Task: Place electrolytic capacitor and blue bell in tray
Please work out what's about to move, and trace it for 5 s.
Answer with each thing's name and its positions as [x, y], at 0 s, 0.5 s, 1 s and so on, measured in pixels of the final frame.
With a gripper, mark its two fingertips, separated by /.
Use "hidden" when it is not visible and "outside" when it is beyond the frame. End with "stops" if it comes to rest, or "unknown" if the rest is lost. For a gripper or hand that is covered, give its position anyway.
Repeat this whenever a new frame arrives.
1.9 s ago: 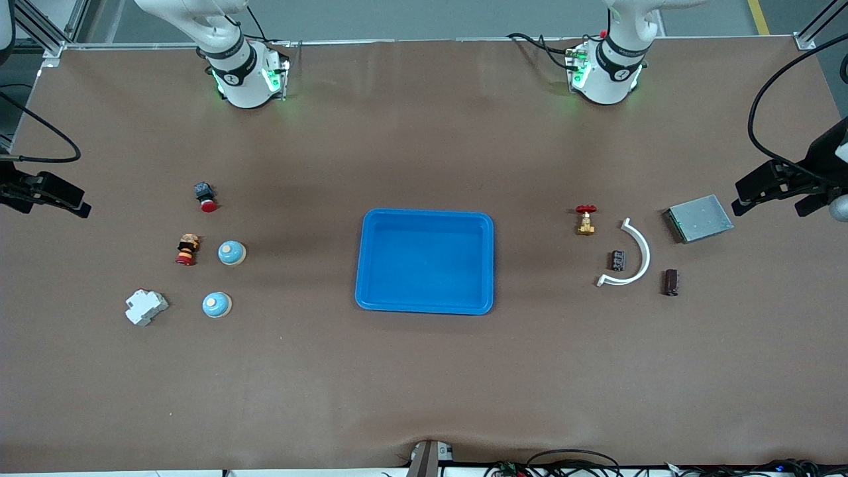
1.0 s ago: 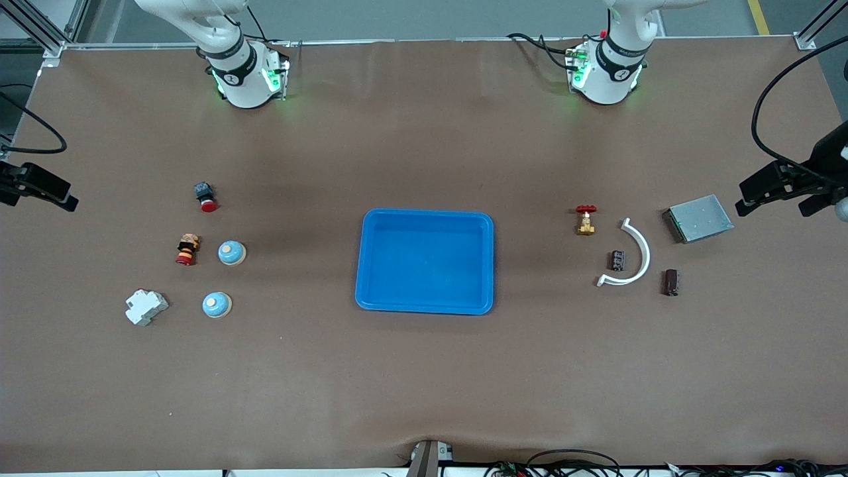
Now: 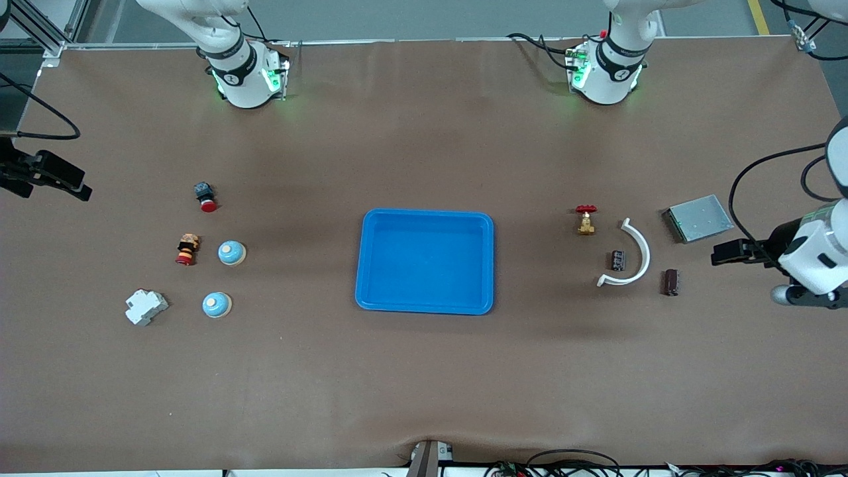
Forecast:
robot's left gripper: [715, 261]/[763, 262] [701, 288]/[745, 290] [680, 285]/[719, 287] [668, 289]/[705, 290] [660, 291]/[697, 294] [653, 283]/[688, 286] [655, 281]/[690, 283] [661, 280]/[687, 282] [667, 281]/[679, 281] [683, 282]/[694, 281] [680, 293]/[692, 289]
robot's right gripper: [34, 193]/[88, 196] [30, 192]/[83, 196] [34, 196]/[87, 200] [68, 218]/[116, 221] [109, 232]/[152, 235] [150, 239]/[187, 243] [175, 246]/[211, 251] [196, 260]/[229, 264] [204, 257]/[236, 262] [208, 252]/[240, 256] [216, 253]/[241, 256]

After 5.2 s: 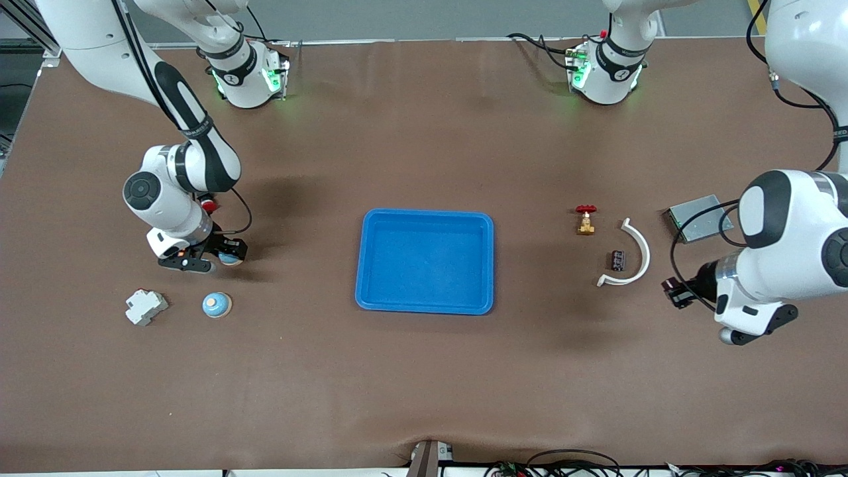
blue bell: [229, 253] [254, 254] [287, 257] [323, 256] [356, 248] [385, 241] [391, 242] stops
dark brown electrolytic capacitor: [674, 291] [590, 280] [518, 262] [471, 247] hidden hidden hidden hidden hidden [466, 233] [466, 233]
robot's left gripper: [667, 294]/[679, 288] [585, 281]/[594, 273] [519, 258]/[528, 249] [477, 240]/[485, 231] [464, 234]/[472, 225] [462, 235]/[470, 227] [463, 235]/[470, 227] [460, 235]/[470, 225] [457, 246]/[482, 222] [533, 267]/[567, 246] [706, 282]/[751, 272]
robot's right gripper: [219, 254]/[241, 256] [244, 254]/[266, 258] [277, 253]/[299, 262] [314, 250]/[334, 261] [355, 237]/[374, 250] [376, 234]/[394, 247] [381, 236]/[399, 250] [371, 234]/[397, 254] [326, 248]/[359, 264] [248, 280]/[286, 290] [197, 294]/[236, 298]

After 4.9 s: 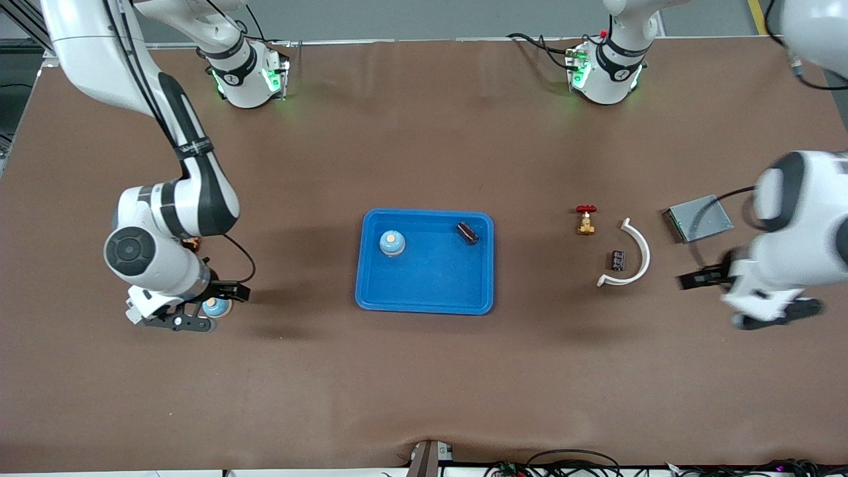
blue bell: [216, 305] [216, 305] [216, 305] [216, 305] [216, 305] [220, 303] [264, 294] [335, 282] [369, 280] [378, 277] [384, 279]
robot's left gripper: [684, 282]/[727, 270] [778, 270]/[826, 269] [804, 262]/outside [777, 272]/[825, 275] [736, 291]/[783, 294] [683, 287]/[727, 287] [630, 260]/[672, 257] [612, 258]/[650, 256] [606, 260]/[643, 259] [600, 263]/[635, 261] [596, 262]/[631, 260]
robot's right gripper: [202, 294]/[241, 298] [173, 301]/[210, 302] [182, 307]/[219, 308] [193, 306]/[228, 306] [197, 306]/[228, 306] [208, 304]/[231, 305] [254, 291]/[277, 297] [325, 276]/[346, 287] [358, 271]/[377, 284] [366, 268]/[385, 281] [378, 270]/[396, 283]

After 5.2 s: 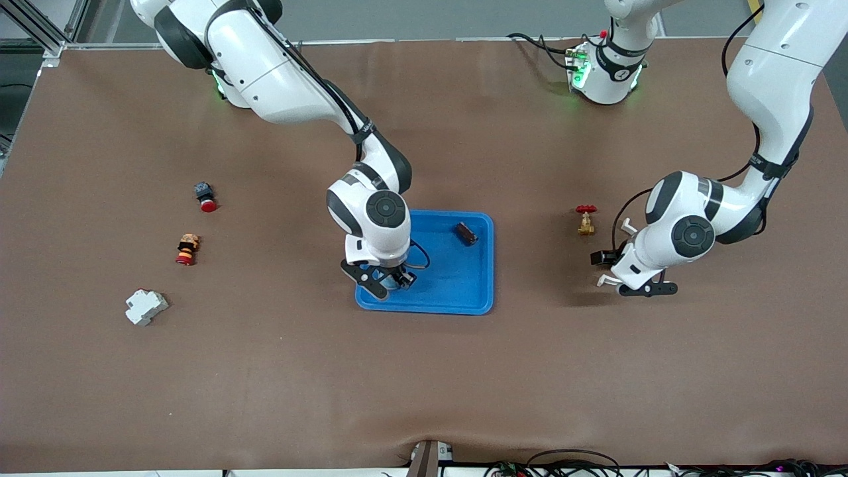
black electrolytic capacitor: [617, 260] [613, 260] [610, 260] [613, 261] [598, 265] [553, 264] [502, 260] [470, 263] [459, 269] [451, 268] [453, 268]
robot's left gripper: [598, 262]/[632, 260] [603, 262]/[632, 260] [608, 262]/[621, 261] [612, 263]/[624, 262] [610, 267]/[624, 264] [557, 266]/[570, 260] [506, 258]/[517, 249] [475, 264]/[486, 257] [464, 274]/[475, 266] [458, 268]/[468, 261] [460, 267]/[470, 261]
robot's right gripper: [381, 271]/[399, 284] [382, 272]/[399, 286] [378, 276]/[396, 289] [374, 272]/[399, 291] [370, 267]/[398, 287] [354, 268]/[385, 288] [260, 294]/[300, 306] [178, 283]/[224, 292] [90, 266]/[144, 273] [63, 249]/[119, 254] [38, 212]/[96, 218]

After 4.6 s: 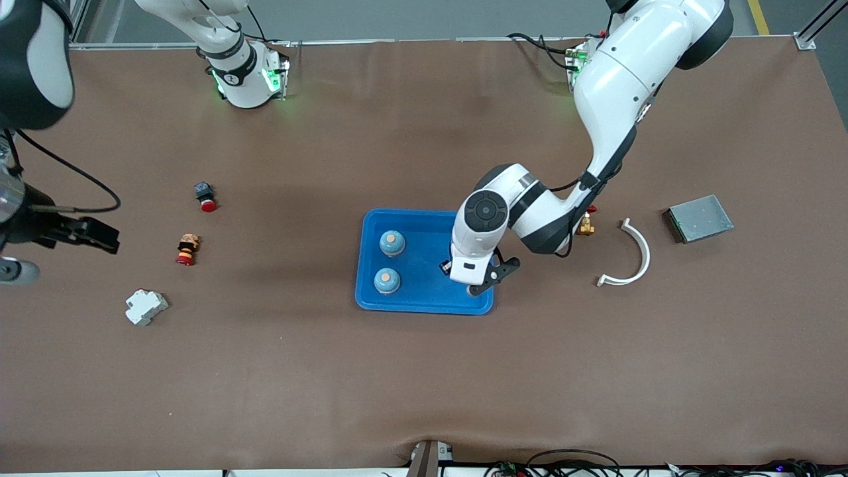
black electrolytic capacitor: [450, 268] [453, 268] [453, 268] [466, 264] stops
robot's left gripper: [457, 268]/[467, 261] [461, 268]/[471, 261] [459, 271]/[475, 260] [466, 284]/[496, 265] [539, 293]/[577, 276] [641, 297]/[684, 290] [708, 279]/[755, 278] [716, 248]/[768, 248] [730, 212]/[786, 211] [743, 205]/[801, 202] [757, 208]/[818, 205]
robot's right gripper: [57, 242]/[114, 247] [36, 210]/[94, 216] [27, 196]/[81, 203] [36, 194]/[89, 201] [38, 197]/[91, 200] [47, 204]/[99, 206] [47, 204]/[100, 206] [47, 204]/[100, 206] [49, 204]/[101, 206] stops

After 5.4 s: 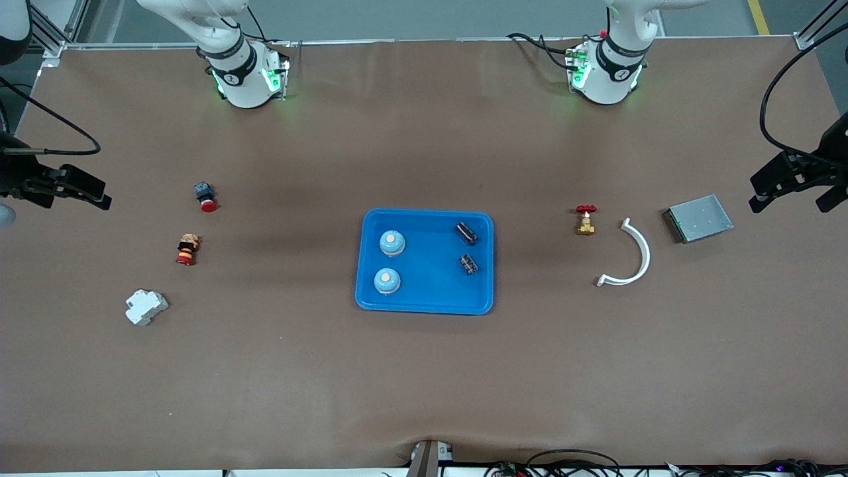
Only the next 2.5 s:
robot's left gripper: [754, 210]/[815, 209] [746, 214]/[807, 213] [746, 215]/[806, 214] [744, 211]/[803, 210] [738, 202]/[795, 200] [737, 202]/[794, 199]

